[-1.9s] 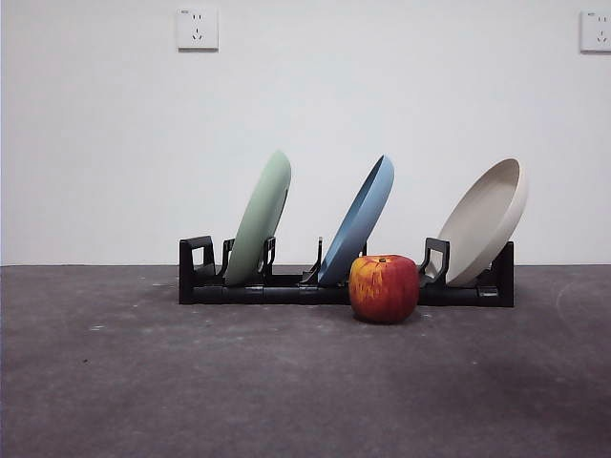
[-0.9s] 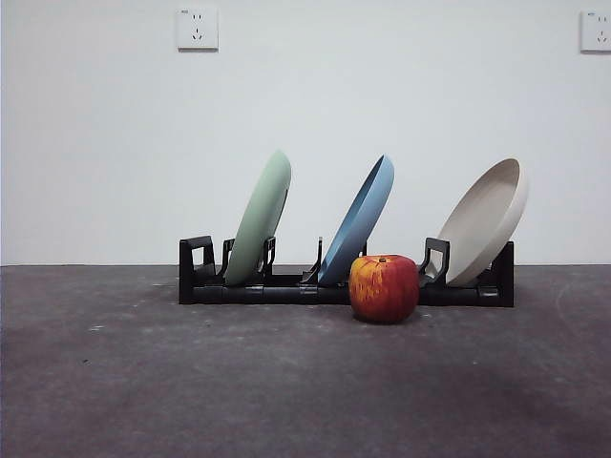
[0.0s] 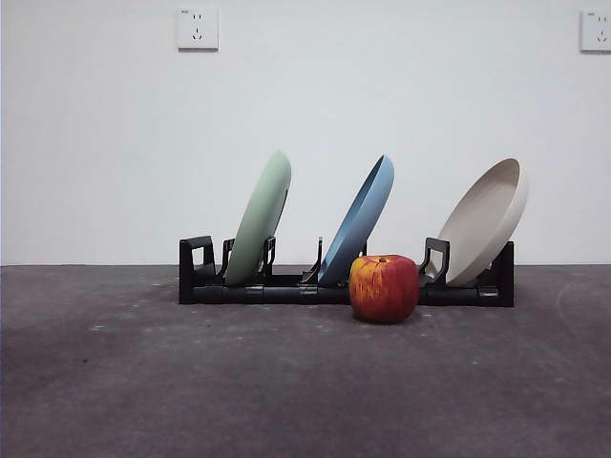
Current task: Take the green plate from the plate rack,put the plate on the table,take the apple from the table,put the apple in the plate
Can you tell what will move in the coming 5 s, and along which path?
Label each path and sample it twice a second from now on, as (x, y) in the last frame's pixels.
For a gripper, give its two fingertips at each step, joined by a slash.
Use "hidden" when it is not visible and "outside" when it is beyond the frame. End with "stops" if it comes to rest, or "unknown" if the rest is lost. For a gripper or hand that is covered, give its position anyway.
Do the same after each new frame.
green plate: (258, 218) (258, 218) (258, 218) (258, 218) (258, 218) (258, 218) (258, 218) (258, 218) (258, 218) (261, 215) (259, 205)
left gripper: outside outside outside (29, 13)/(72, 0) (93, 43)/(136, 6) (182, 92)/(229, 47) (238, 144)/(289, 116) (250, 181)/(302, 160) (264, 181)/(298, 173) (282, 176)/(287, 179) (281, 164)/(285, 167)

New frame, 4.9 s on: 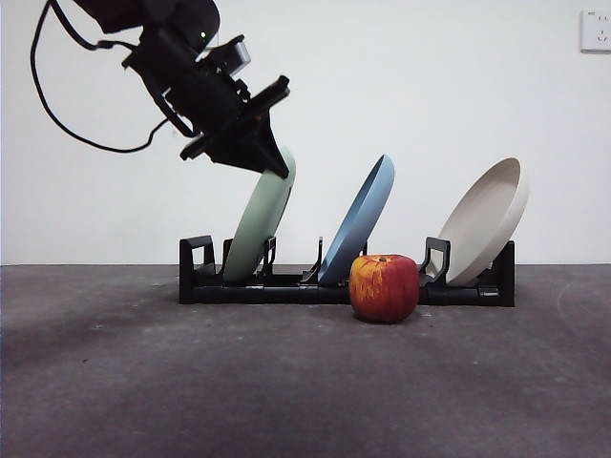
green plate: (260, 214) (254, 142) (216, 113) (220, 127) (232, 229) (234, 292) (236, 332) (236, 346) stops
left gripper: (282, 175)/(286, 177) (273, 90)/(278, 94) (256, 64)/(260, 71) (267, 93)/(273, 104) (274, 222)/(281, 234) (270, 296)/(279, 315) (267, 341)/(277, 368) (260, 355)/(279, 394) (262, 293)/(296, 333) (279, 210)/(316, 238) outside

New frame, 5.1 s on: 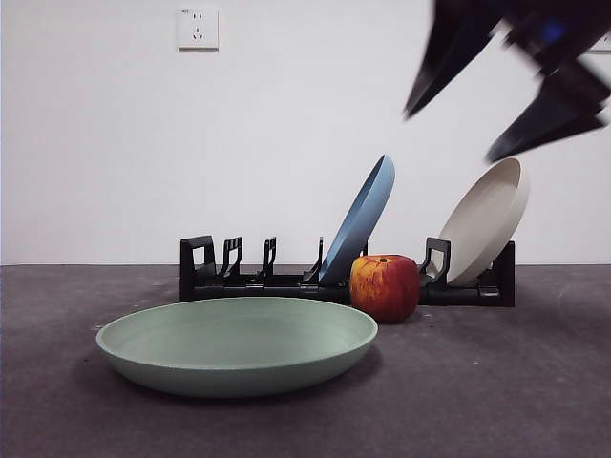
red apple: (384, 288) (384, 288) (384, 288) (392, 287) (305, 257) (258, 282) (260, 309) stops
right gripper: (406, 116)/(488, 159) (357, 227)/(436, 243) (343, 284)/(419, 287) (353, 288)/(422, 285) (258, 264)/(341, 256) (208, 292)/(297, 280) (203, 331)/(303, 318) (258, 165)/(360, 188) outside outside outside

